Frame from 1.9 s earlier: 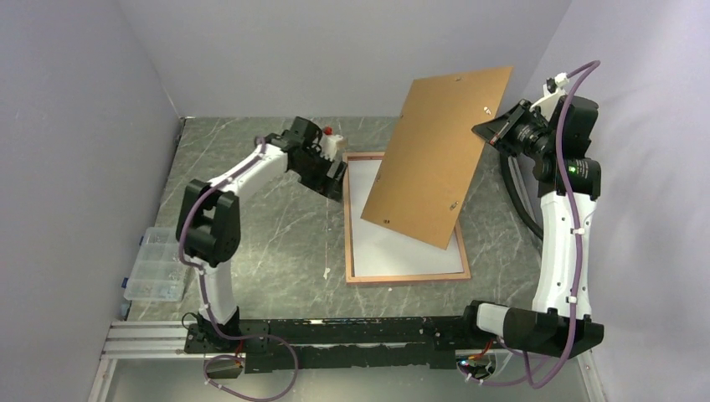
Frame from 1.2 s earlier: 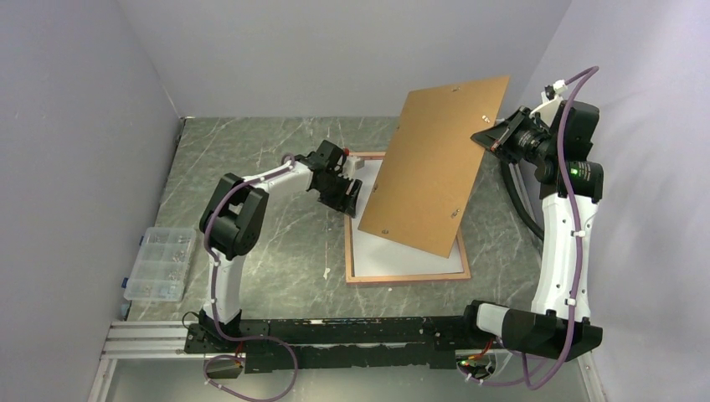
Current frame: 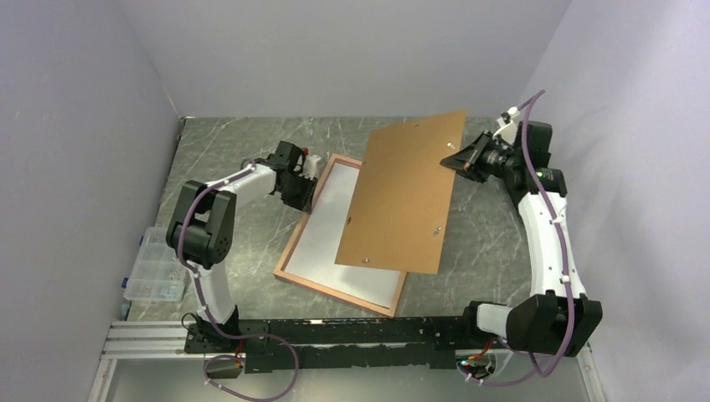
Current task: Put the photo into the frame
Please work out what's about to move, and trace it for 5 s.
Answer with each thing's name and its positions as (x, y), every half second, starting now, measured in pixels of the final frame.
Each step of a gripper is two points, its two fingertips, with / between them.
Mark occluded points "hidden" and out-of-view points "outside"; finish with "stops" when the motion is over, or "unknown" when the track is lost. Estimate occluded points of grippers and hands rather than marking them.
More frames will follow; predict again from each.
brown backing board: (403, 194) (387, 201) (372, 207) (360, 212) (356, 215) (356, 219) (353, 220) (349, 218) (352, 224) stops
robot's left gripper: (305, 210)/(311, 212) (282, 194)/(296, 197) (271, 220)/(275, 222) (273, 229)/(274, 230) (282, 235)/(282, 235) (285, 236)/(285, 236) (286, 236)/(286, 236) (286, 238)/(286, 238) (285, 240)/(285, 240) (282, 235)/(282, 235) (281, 234)/(281, 234)
robot's right gripper: (442, 162)/(443, 162) (412, 188)/(412, 188) (409, 186)/(409, 186) (401, 186)/(401, 186) (397, 192)/(397, 193) (398, 197)/(399, 198) (397, 196)/(398, 197) (392, 196)/(392, 196) (387, 199)/(404, 209) (391, 193)/(418, 204) (395, 226)/(421, 238)

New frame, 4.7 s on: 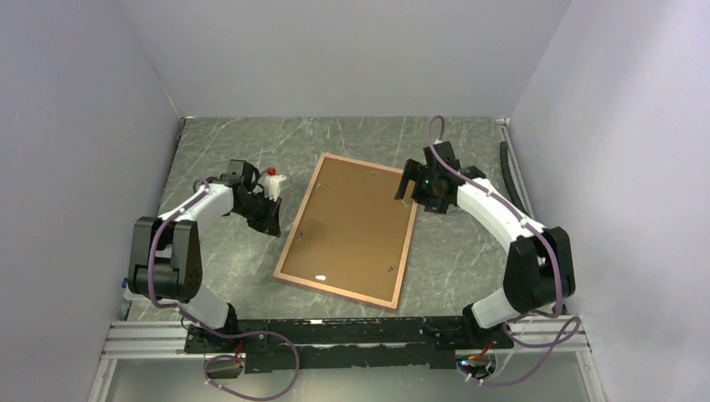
robot's left gripper: (280, 235)/(280, 235) (282, 235)/(282, 235) (292, 238)/(292, 238) (289, 225)/(292, 226) (294, 230)/(296, 230) stops
robot's right gripper: (397, 198)/(425, 209) (388, 226)/(413, 240) (392, 203)/(414, 219) (357, 208)/(374, 217) (317, 231)/(325, 235) (308, 230)/(313, 233) (302, 231)/(308, 234) (300, 231)/(307, 234) (298, 231)/(304, 234) (296, 230)/(302, 232) (301, 221)/(311, 225)

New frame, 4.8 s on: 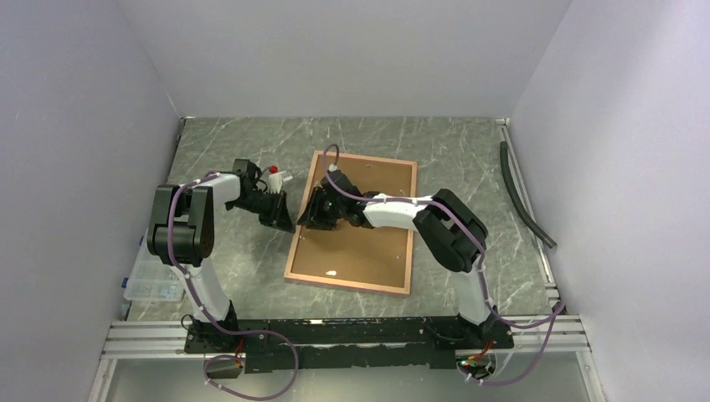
robot's left gripper: (295, 231)/(295, 231) (291, 224)/(293, 225) (296, 186)/(301, 185) (304, 190)/(306, 190) (305, 192)/(307, 191) (305, 192)/(306, 192) (305, 192)/(306, 191) (305, 192)/(306, 191) (305, 192)/(306, 191) (293, 203)/(293, 203) (287, 232)/(288, 232)
robot's right gripper: (299, 222)/(307, 225) (303, 227)/(315, 232) (326, 173)/(336, 180) (319, 179)/(327, 185) (310, 181)/(319, 186) (309, 180)/(317, 185) (309, 180)/(316, 185) (307, 179)/(315, 184) (307, 179)/(314, 184) (307, 178)/(318, 186) (403, 156)/(423, 173)

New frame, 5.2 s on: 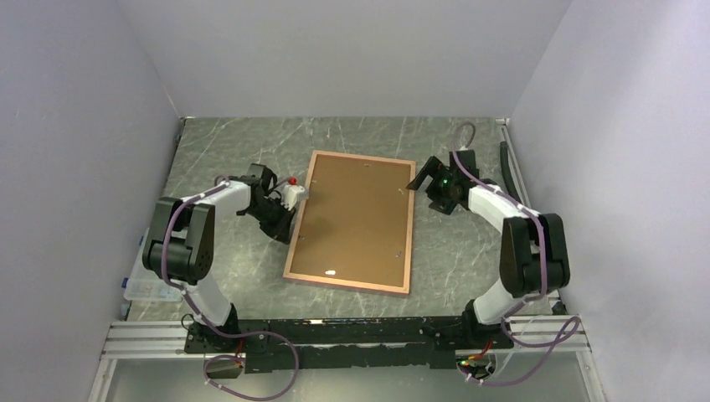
robot's left gripper: (288, 242)/(289, 242) (299, 254)/(299, 255) (328, 271)/(330, 276) (282, 164)/(288, 168) (267, 170)/(272, 171) (274, 201)/(277, 202) (285, 235)/(288, 237) (285, 217)/(290, 216) (290, 225)/(293, 224) stops
robot's right gripper: (409, 187)/(430, 204) (389, 175)/(408, 192) (370, 154)/(392, 167) (398, 196)/(421, 213) (394, 238)/(418, 256) (405, 217)/(427, 235) (418, 188)/(442, 205) (348, 191)/(371, 200) (301, 211)/(320, 217) (294, 214)/(311, 220) (290, 211)/(305, 216)

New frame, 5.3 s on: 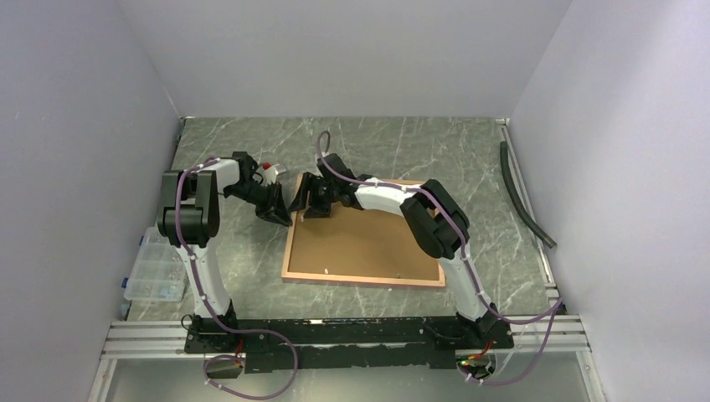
robot's left gripper: (292, 224)/(293, 224) (292, 224)/(293, 224) (292, 224)/(292, 224) (289, 222)/(289, 222) (277, 233)/(277, 233) (284, 249)/(285, 249) (300, 269)/(300, 270) (314, 254)/(318, 257) (281, 180)/(290, 183) (296, 206)/(299, 205) (303, 236)/(304, 236)
robot's right gripper: (290, 211)/(303, 216) (286, 213)/(300, 218) (285, 213)/(299, 218) (289, 215)/(309, 223) (417, 170)/(439, 190) (423, 200)/(444, 219) (399, 161)/(420, 177) (397, 151)/(419, 167) (399, 233)/(422, 250) (391, 236)/(412, 255) (409, 208)/(432, 226)

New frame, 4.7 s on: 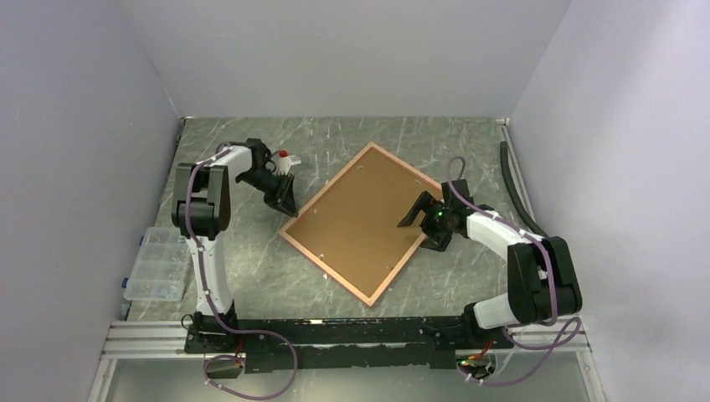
brown backing board: (368, 219) (375, 219) (375, 219) (375, 219) (375, 219) (375, 219) (375, 219) (375, 219) (377, 219) (381, 219) (383, 221)
wooden picture frame: (368, 219) (375, 219) (375, 219) (375, 219) (375, 219) (375, 219) (375, 219) (375, 219) (377, 219) (381, 219) (383, 221)
robot's left gripper: (296, 216)/(298, 216) (301, 232)/(304, 232) (305, 231)/(308, 231) (307, 231)/(308, 231) (307, 231)/(308, 231) (308, 231)/(308, 231) (307, 231)/(308, 231) (303, 228)/(305, 227) (296, 232)/(299, 232) (314, 249)/(316, 250) (311, 220)/(314, 220)
robot's right gripper: (400, 224)/(421, 243) (405, 194)/(429, 210) (334, 211)/(355, 216) (314, 224)/(331, 228) (308, 225)/(323, 229) (306, 225)/(320, 230) (303, 223)/(317, 228) (305, 219)/(325, 226) (421, 185)/(443, 204) (419, 204)/(440, 223) (420, 182)/(441, 200)

